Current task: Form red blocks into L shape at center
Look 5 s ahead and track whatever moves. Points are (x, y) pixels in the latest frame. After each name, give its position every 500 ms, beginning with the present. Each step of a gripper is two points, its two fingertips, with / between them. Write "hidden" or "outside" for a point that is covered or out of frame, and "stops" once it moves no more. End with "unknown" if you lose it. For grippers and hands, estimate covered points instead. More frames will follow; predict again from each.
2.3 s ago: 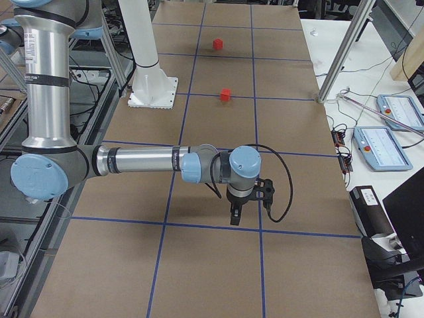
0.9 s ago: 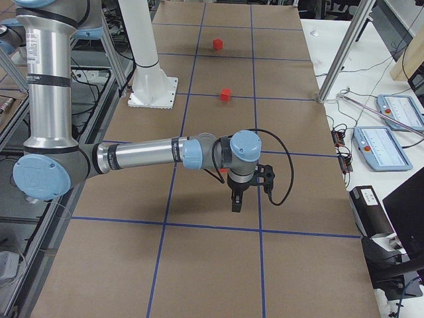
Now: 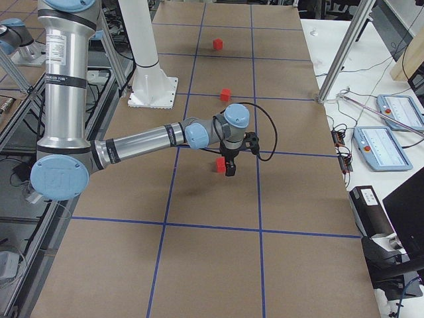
red block: (222, 165) (222, 165) (222, 165) (222, 165) (222, 165) (222, 164) (224, 151) (225, 138) (223, 119) (217, 100) (214, 92)
robot's right gripper: (224, 156)/(228, 174) (220, 147)/(224, 162) (218, 150)/(223, 164) (220, 154)/(225, 169) (218, 158)/(223, 172) (218, 160)/(223, 172) (220, 159)/(223, 167) (225, 142)/(227, 150) (220, 115)/(220, 123) (215, 94)/(216, 102) (209, 84)/(209, 91)

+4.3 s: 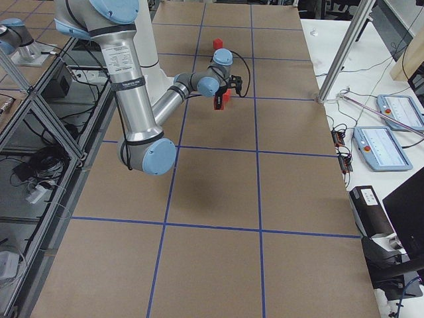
red block: (219, 103) (215, 95) (212, 87) (210, 83) (213, 87) (216, 90) (218, 93) stops
robot's right gripper: (217, 101)/(217, 109) (211, 87)/(212, 95) (206, 81)/(207, 87) (209, 82)/(209, 88) (211, 85)/(211, 91) (214, 88)/(214, 94) (217, 90)/(217, 96) stops

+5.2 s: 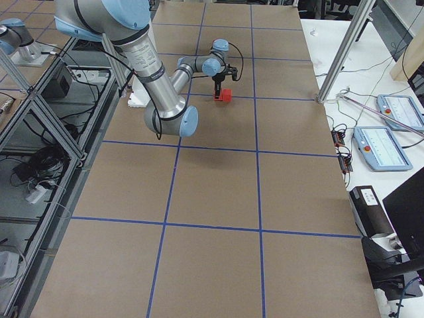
robot's left gripper: outside outside outside outside outside outside outside outside (237, 1)/(239, 5) (228, 19)/(234, 23) (217, 28)/(224, 33)
robot's right gripper: (217, 93)/(217, 99) (217, 93)/(217, 99) (217, 93)/(217, 99) (217, 94)/(217, 99) (217, 94)/(217, 99) (216, 94)/(217, 100) (216, 91)/(217, 100) (217, 86)/(218, 96) (222, 85)/(221, 96) (232, 96)/(232, 109) (242, 111)/(241, 125)

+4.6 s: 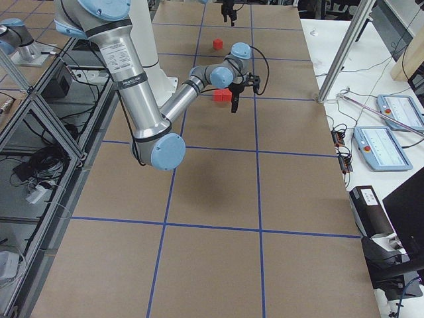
red block: (218, 44) (218, 44) (218, 44) (218, 44) (218, 44) (218, 44) (220, 49) (224, 57) (227, 65) (230, 70) (232, 73)
robot's left gripper: (226, 22)/(232, 26) (215, 28)/(223, 33) (215, 32)/(222, 37) (216, 37)/(223, 42) (214, 40)/(221, 46) (214, 41)/(220, 47) (215, 44)/(219, 47) (220, 51)/(223, 55) (227, 63)/(228, 68) (231, 69)/(228, 73) (235, 73)/(228, 77)
robot's right gripper: (234, 98)/(233, 111) (242, 113)/(242, 127) (243, 119)/(243, 133) (243, 120)/(243, 134) (243, 119)/(243, 133) (243, 119)/(243, 133) (244, 119)/(244, 133) (245, 122)/(245, 136) (244, 124)/(244, 139) stops

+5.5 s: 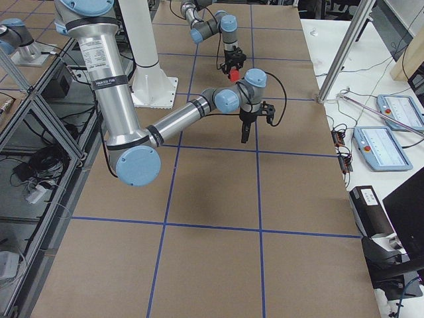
red block: (234, 76) (235, 72) (235, 68) (229, 68) (228, 74) (228, 77) (228, 80) (229, 83) stops
robot's left gripper: (237, 75)/(229, 78) (238, 73)/(231, 77) (237, 66)/(232, 72) (228, 66)/(228, 72) (226, 73)/(232, 77) (228, 79)/(235, 80) (226, 83)/(234, 84) (225, 85)/(233, 86) stops

